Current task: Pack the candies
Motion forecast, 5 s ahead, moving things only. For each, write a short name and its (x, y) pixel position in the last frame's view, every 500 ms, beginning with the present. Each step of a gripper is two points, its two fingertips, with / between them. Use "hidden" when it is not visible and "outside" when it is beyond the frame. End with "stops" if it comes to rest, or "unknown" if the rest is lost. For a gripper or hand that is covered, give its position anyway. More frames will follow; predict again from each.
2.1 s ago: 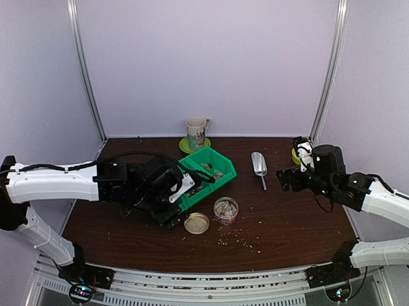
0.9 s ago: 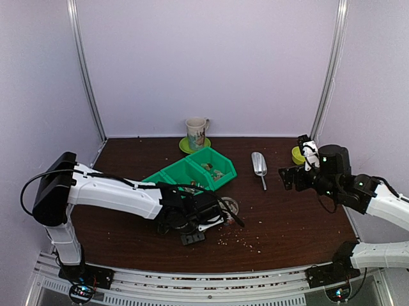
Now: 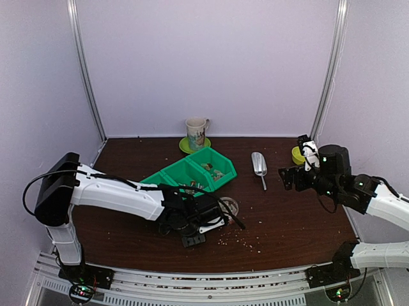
robot's left gripper: (196, 230)/(198, 239) (197, 235)/(197, 236) (199, 234)/(199, 234) (202, 228)/(204, 234) (199, 238)/(201, 245) (199, 235)/(202, 243) (199, 233)/(201, 240) (199, 228)/(201, 236) (198, 230)/(200, 235) (201, 236)/(201, 237) (208, 226)/(208, 227)
robot's right gripper: (279, 171)/(303, 164) (279, 171)/(303, 164) (278, 172)/(301, 165) (275, 174)/(298, 166) (275, 175)/(297, 168) (274, 177)/(296, 169) (271, 179)/(294, 171) (270, 180)/(292, 172) (270, 180)/(292, 172) (272, 180)/(294, 171) (270, 179)/(290, 168)

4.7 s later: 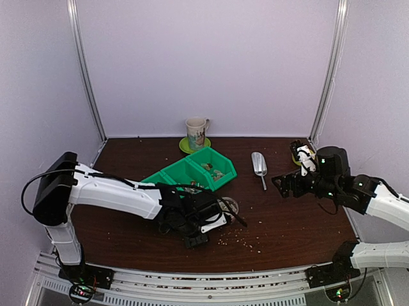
gold jar lid: hidden (214, 205) (225, 185) (240, 179) (249, 179) (250, 180) (250, 180) (249, 180) (247, 175) (241, 182) (230, 193)
robot's left gripper: (201, 236)/(202, 237) (215, 214)/(216, 214) (230, 187)/(230, 188) (247, 172)/(248, 172) (251, 180)/(251, 180) (251, 181)/(251, 181) (251, 180)/(251, 181) (247, 181)/(249, 183) (218, 169)/(228, 174) (180, 183)/(198, 189) (164, 182)/(184, 186)
robot's right gripper: (272, 180)/(294, 170) (269, 173)/(287, 160) (258, 191)/(271, 165) (245, 202)/(259, 169) (244, 197)/(259, 164) (241, 197)/(256, 165) (241, 195)/(255, 166) (241, 196)/(255, 168) (240, 190)/(253, 164) (236, 192)/(249, 169) (227, 208)/(237, 185)

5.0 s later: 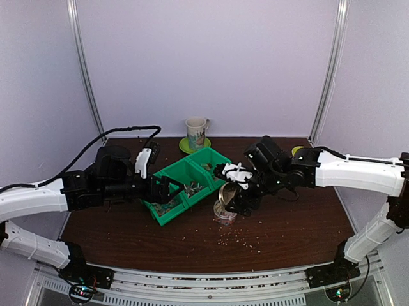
gold jar lid: (229, 194) (224, 198) (226, 202) stops
robot's left gripper: (164, 182)/(183, 186) (153, 188)/(172, 192) (152, 191)/(172, 194) (153, 192)/(172, 195) (154, 195)/(174, 197) (156, 198)/(175, 200) (157, 199)/(176, 201) (158, 200)/(177, 202) (166, 206)/(186, 209) (193, 196)/(213, 199) (208, 199)/(228, 201)
robot's right gripper: (227, 209)/(236, 186) (224, 210)/(230, 190) (225, 213)/(231, 195) (225, 212)/(232, 194) (225, 215)/(231, 197) (224, 215)/(230, 196) (223, 214)/(229, 195) (222, 214)/(228, 194) (228, 210)/(237, 189) (241, 197)/(258, 181) (261, 184)/(282, 172)

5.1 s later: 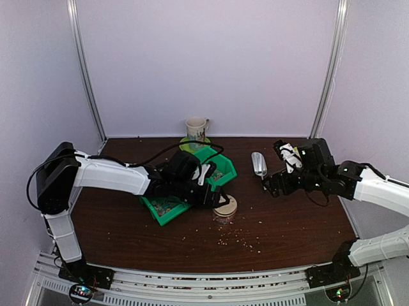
gold jar lid: (225, 205) (234, 208) (245, 212) (245, 212) (247, 211) (249, 210) stops
clear candy jar: (224, 211) (233, 214) (243, 218) (244, 218) (246, 217) (249, 216) stops
robot's left gripper: (209, 200)/(229, 202) (221, 206)/(238, 209) (226, 209)/(243, 217) (215, 205)/(228, 221) (223, 207)/(233, 226) (234, 206)/(241, 227) (245, 206)/(249, 228) stops
robot's right gripper: (262, 182)/(284, 171) (266, 181)/(288, 170) (268, 179)/(290, 168) (267, 180)/(289, 168) (272, 172)/(294, 160) (266, 183)/(287, 169) (260, 195)/(279, 180) (253, 194)/(269, 184) (247, 194)/(257, 190) (249, 200)/(256, 196) (251, 200)/(255, 198)

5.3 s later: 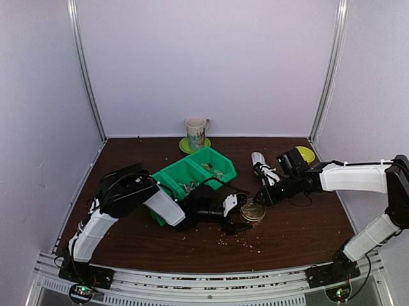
robot's right gripper: (253, 201)/(257, 199) (258, 204)/(261, 202) (263, 207)/(264, 206) (264, 212)/(267, 211) (260, 196)/(266, 194) (250, 195)/(256, 194) (250, 195)/(254, 194) (252, 197)/(255, 196) (258, 200)/(260, 199) (265, 208)/(266, 208) (267, 207)/(271, 205)

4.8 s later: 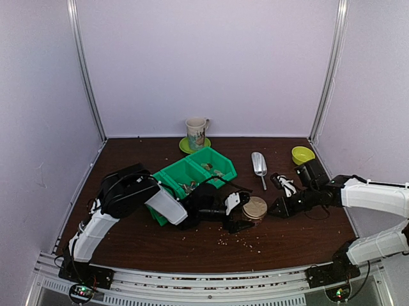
robot's right gripper: (267, 213)/(270, 212) (258, 191)/(262, 190) (250, 195)/(254, 194) (252, 197)/(255, 196) (259, 200)/(261, 199) (266, 212)/(268, 212) (265, 197)/(272, 195) (251, 193)/(256, 192) (251, 196)/(255, 195) (257, 199)/(259, 198) (265, 210)/(267, 209)

